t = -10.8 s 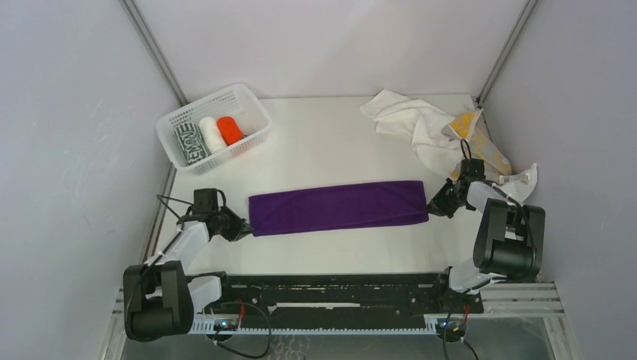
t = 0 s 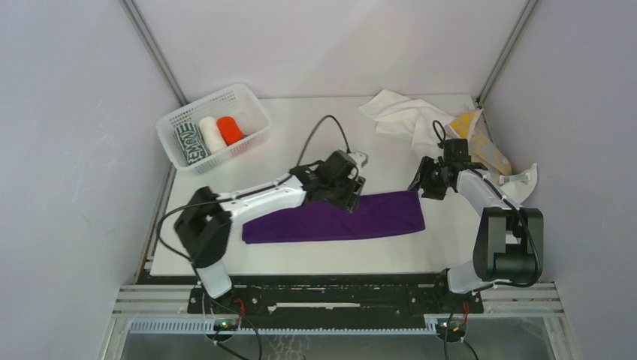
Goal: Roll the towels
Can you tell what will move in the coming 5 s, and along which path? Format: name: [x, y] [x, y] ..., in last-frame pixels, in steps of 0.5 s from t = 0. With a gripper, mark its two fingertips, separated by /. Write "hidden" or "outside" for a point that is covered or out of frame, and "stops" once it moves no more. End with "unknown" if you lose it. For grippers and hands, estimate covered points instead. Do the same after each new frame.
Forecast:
purple towel: [333, 217] [333, 217] [333, 217] [341, 216] [383, 209] [366, 210] [357, 212] [351, 213] [347, 214] stops
robot's left gripper: [344, 200]/[356, 206] [272, 193]/[296, 194] [229, 198]/[256, 196] [225, 199]/[252, 195] [239, 204]/[264, 199] [264, 213]/[283, 204] [277, 217]/[289, 210] [290, 220]/[298, 215] [295, 221]/[299, 220] stops
robot's right gripper: [409, 189]/[421, 195] [413, 207]/[426, 210] [414, 212]/[424, 213] [428, 210]/[428, 210] [458, 182]/[458, 182] [398, 187]/[398, 187] [364, 198]/[364, 198] [341, 206]/[342, 206] [326, 205]/[326, 205] [320, 212]/[320, 211] [318, 213]/[319, 213]

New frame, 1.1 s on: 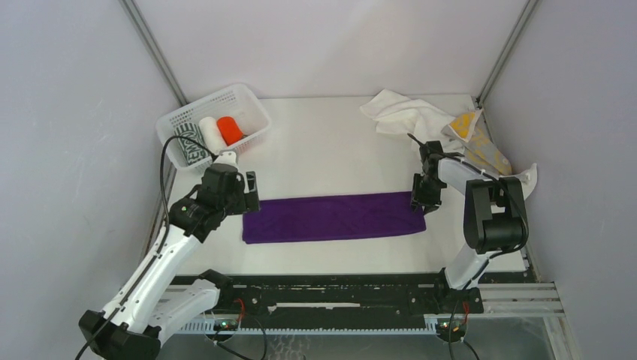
purple towel: [333, 217] [348, 215] [380, 209] [364, 210] [356, 212] [351, 213] [347, 214] stops
robot's left gripper: [228, 200]/[256, 198] [226, 200]/[253, 195] [243, 205]/[267, 200] [267, 215]/[285, 206] [279, 217]/[290, 210] [291, 220]/[299, 216] [296, 221]/[299, 220] [298, 222]/[300, 221] stops
robot's right gripper: [414, 212]/[423, 213] [436, 209]/[436, 209] [451, 181]/[452, 181] [392, 188]/[393, 188] [360, 201]/[360, 201] [340, 207]/[340, 207] [324, 205]/[324, 205] [320, 213]/[320, 213] [318, 213]/[319, 213] [316, 211]/[316, 211] [311, 214]/[312, 213]

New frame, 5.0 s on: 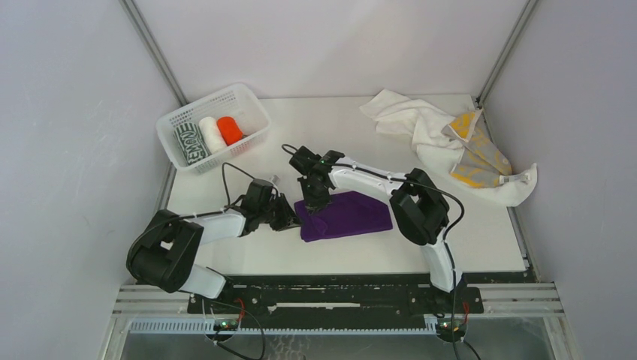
purple towel: [343, 215] [343, 215] [344, 215] [344, 215] [344, 215] [343, 214] [341, 214] [334, 214] [326, 215] [320, 214] [316, 216]
robot's left gripper: [301, 223]/[302, 222] [295, 222]/[298, 220] [286, 219]/[294, 215] [298, 218]/[305, 215] [302, 222]/[307, 219] [307, 216]/[307, 216] [302, 215]/[302, 215] [297, 209]/[297, 209] [285, 220]/[285, 220] [277, 217]/[277, 217] [272, 219]/[279, 216]
robot's right gripper: [311, 214]/[312, 214] [302, 220]/[310, 219] [321, 202]/[336, 202] [358, 201]/[376, 205] [367, 197]/[385, 202] [371, 195]/[389, 200] [372, 196]/[389, 201] [366, 209]/[381, 213] [356, 213]/[369, 216] [352, 218]/[361, 221] [352, 219]/[362, 223]

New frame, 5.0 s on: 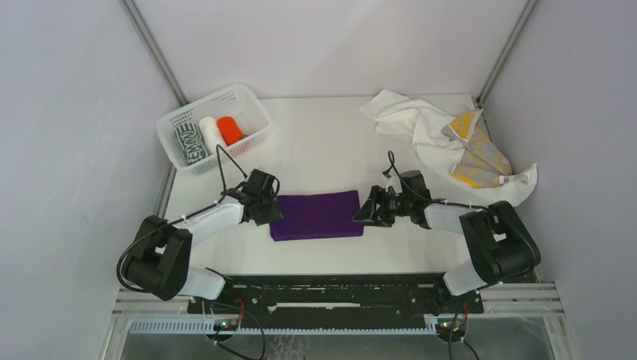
robot's left gripper: [271, 219]/[279, 216] [269, 216]/[281, 212] [282, 234]/[288, 231] [271, 225]/[282, 219] [272, 211]/[276, 207] [268, 209]/[274, 202] [274, 216]/[283, 210] [271, 230]/[277, 223] [261, 217]/[270, 209] [267, 209]/[273, 205] [281, 190]/[290, 185]
robot's right gripper: [352, 219]/[362, 222] [347, 203]/[356, 206] [342, 208]/[351, 212] [336, 195]/[344, 198] [334, 190]/[339, 196] [341, 186]/[345, 192] [322, 209]/[326, 213] [336, 221]/[340, 226] [331, 196]/[334, 201] [331, 188]/[335, 194] [344, 197]/[349, 203]

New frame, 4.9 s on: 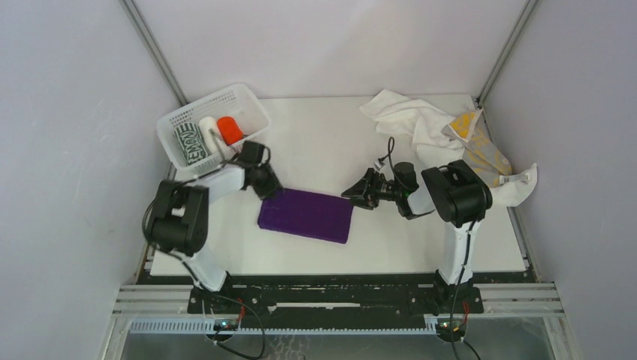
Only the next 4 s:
purple towel: [306, 215] [311, 214] [316, 214] [322, 202] [328, 189] [326, 189] [323, 189] [320, 191] [318, 192]
robot's left gripper: [275, 196]/[283, 191] [313, 167]/[330, 167] [288, 181]/[306, 180] [298, 188]/[312, 189] [320, 162]/[338, 170] [258, 158]/[284, 154] [242, 214]/[263, 200] [255, 224]/[271, 209] [268, 227]/[279, 215]
robot's right gripper: [343, 193]/[347, 200] [340, 229]/[348, 233] [346, 222]/[355, 221] [351, 230]/[362, 226] [341, 236]/[355, 226] [323, 219]/[334, 209] [301, 225]/[312, 215] [302, 225]/[310, 215] [307, 233]/[312, 225]

